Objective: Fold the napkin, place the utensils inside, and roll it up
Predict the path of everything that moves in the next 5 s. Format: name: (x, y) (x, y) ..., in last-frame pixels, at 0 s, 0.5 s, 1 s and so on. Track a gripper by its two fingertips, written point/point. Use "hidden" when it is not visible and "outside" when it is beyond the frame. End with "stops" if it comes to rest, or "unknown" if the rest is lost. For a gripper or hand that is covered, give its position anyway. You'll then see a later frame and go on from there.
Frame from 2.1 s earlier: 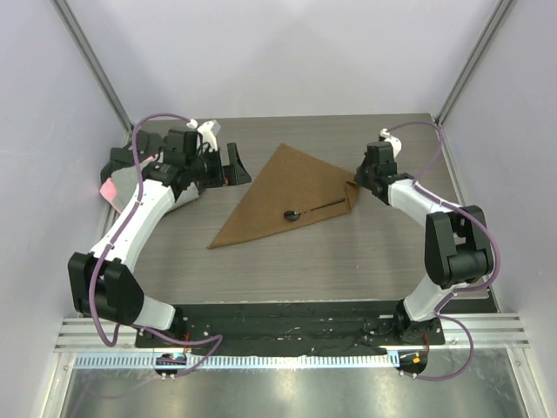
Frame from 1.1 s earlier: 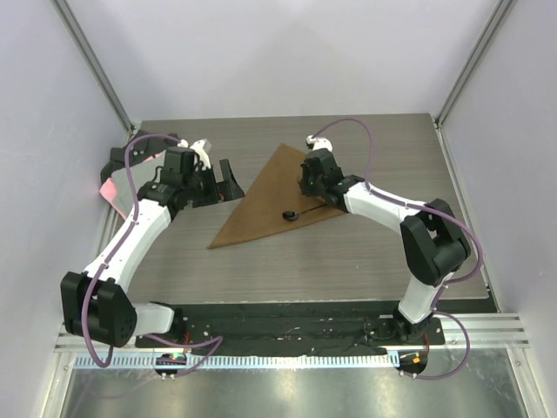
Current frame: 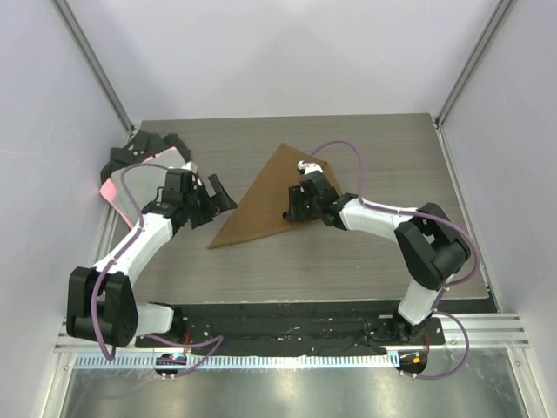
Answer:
brown cloth napkin: (279, 196) (279, 196) (279, 196) (279, 196) (280, 196) (281, 196) (282, 195) (284, 194) (288, 193) (291, 192) (295, 192)
robot's left gripper: (212, 218)/(235, 204) (203, 227)/(225, 211) (195, 249)/(215, 233) (202, 252)/(216, 238) (205, 249)/(215, 240) (209, 247)/(215, 241) (214, 246)/(214, 246) (215, 236)/(215, 236) (222, 216)/(222, 216) (251, 194)/(251, 193) (289, 186)/(289, 186)
robot's right gripper: (290, 214)/(303, 212) (286, 206)/(298, 203) (287, 205)/(298, 203) (287, 210)/(298, 207) (286, 210)/(297, 207) (286, 209)/(297, 207) (287, 210)/(298, 208) (287, 211)/(298, 209) (285, 212)/(296, 211) (306, 210)/(318, 211) (342, 200)/(354, 205)

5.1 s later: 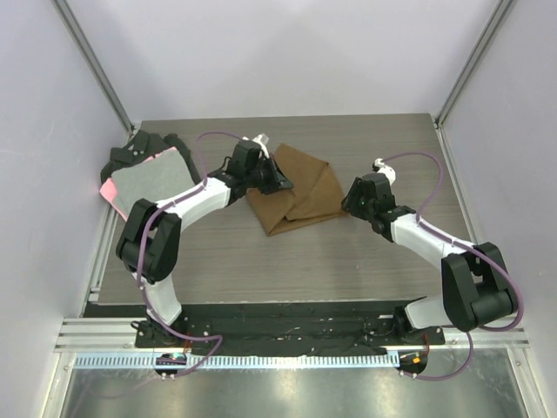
brown cloth napkin: (295, 192) (299, 190) (302, 189) (303, 189) (303, 189) (303, 189) (303, 189) (303, 189) (303, 189) (303, 189) (311, 197)
robot's left gripper: (292, 186)/(292, 185) (313, 183)/(313, 183) (327, 186)/(327, 186) (335, 195)/(335, 195) (339, 199)/(339, 199) (342, 202)/(342, 202) (334, 199)/(352, 199) (296, 166)/(319, 163) (256, 187)/(279, 180) (251, 192)/(273, 183) (245, 216)/(267, 207)
robot's right gripper: (343, 203)/(355, 207) (347, 206)/(359, 211) (350, 208)/(362, 213) (350, 209)/(362, 214) (350, 209)/(362, 214) (350, 209)/(362, 214) (357, 201)/(373, 208) (343, 195)/(358, 201) (338, 201)/(353, 205) (344, 205)/(345, 205) (347, 224)/(347, 224)

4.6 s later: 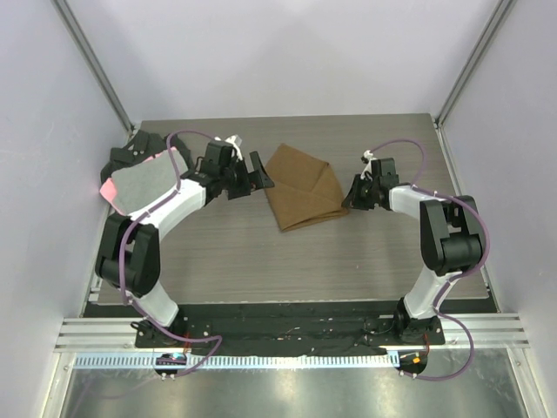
brown cloth napkin: (303, 189) (312, 198) (317, 202) (318, 204) (319, 203) (319, 202) (318, 203) (316, 203) stops
robot's left gripper: (251, 192)/(273, 184) (245, 218)/(267, 209) (260, 225)/(274, 216) (274, 227)/(282, 222) (281, 227)/(282, 227) (283, 226)/(283, 226) (278, 224)/(278, 224) (276, 224)/(276, 224) (273, 223)/(273, 223) stops
robot's right gripper: (344, 205)/(345, 205) (347, 226)/(347, 226) (347, 238)/(347, 238) (348, 238)/(348, 238) (349, 238)/(349, 238) (344, 221)/(362, 223) (297, 233)/(315, 223) (273, 241)/(288, 227) (281, 238)/(295, 225) (294, 237)/(306, 229) (299, 235)/(301, 233)

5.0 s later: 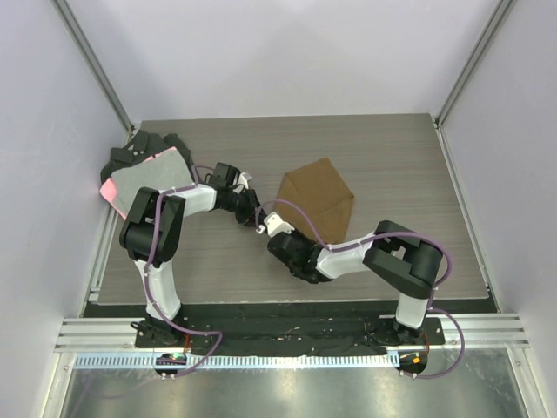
brown cloth napkin: (313, 205) (301, 214) (293, 221) (291, 223) (291, 223) (291, 223) (290, 225) (290, 226) (290, 226) (288, 228) (284, 234)
robot's left gripper: (269, 225)/(272, 223) (243, 232)/(259, 220) (233, 236)/(251, 226) (248, 238)/(260, 230) (253, 242)/(258, 239) (256, 240)/(257, 240) (254, 246)/(255, 246) (251, 250)/(252, 249) (251, 250)/(252, 249) (248, 251)/(254, 246) (223, 244)/(244, 232)
robot's right gripper: (299, 235)/(301, 233) (287, 239)/(287, 239) (277, 252)/(278, 252) (277, 255)/(278, 254) (277, 254)/(277, 254) (278, 251)/(278, 250) (255, 254)/(268, 236) (253, 267)/(264, 246) (261, 263)/(269, 250) (268, 263)/(268, 263) (264, 266)/(264, 266)

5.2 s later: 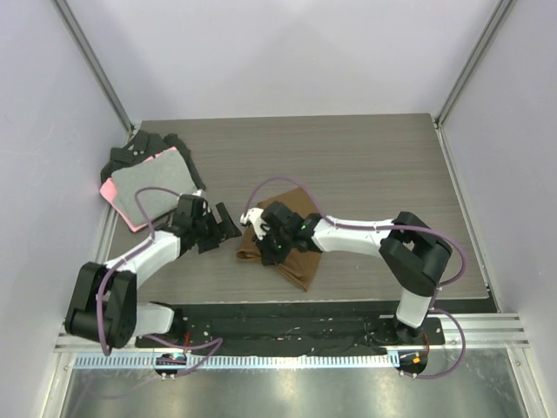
robot's left gripper: (218, 244)/(240, 232) (223, 228)/(243, 222) (238, 232)/(256, 232) (244, 239)/(254, 239) (250, 238)/(250, 238) (250, 237)/(250, 237) (250, 239)/(250, 239) (250, 240)/(250, 240) (250, 240)/(250, 240) (232, 234)/(250, 229) (206, 238)/(231, 231)
robot's right gripper: (265, 262)/(265, 262) (265, 260)/(265, 260) (265, 256)/(265, 256) (265, 254)/(265, 254) (266, 251)/(266, 251) (272, 239)/(283, 231) (266, 255)/(279, 237) (263, 266)/(274, 246) (269, 264)/(273, 256) (265, 262)/(265, 262) (267, 261)/(267, 261)

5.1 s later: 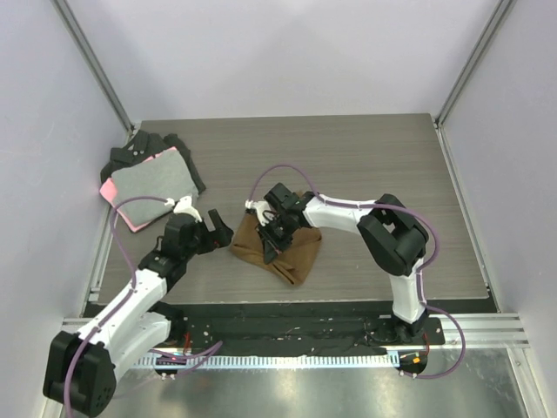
brown cloth napkin: (279, 239) (280, 239) (281, 237) (282, 236) (282, 235) (281, 229) stops
robot's left gripper: (207, 237)/(232, 231) (222, 238)/(241, 235) (228, 242)/(241, 241) (232, 243)/(240, 242) (239, 239)/(239, 239) stops
robot's right gripper: (266, 262)/(266, 262) (266, 263)/(266, 263) (266, 262)/(266, 262) (266, 261)/(266, 261) (267, 260)/(267, 260) (267, 240)/(275, 235) (263, 273)/(270, 265) (279, 265)/(287, 258) (290, 266)/(298, 260) (277, 262)/(287, 250) (260, 253)/(269, 239)

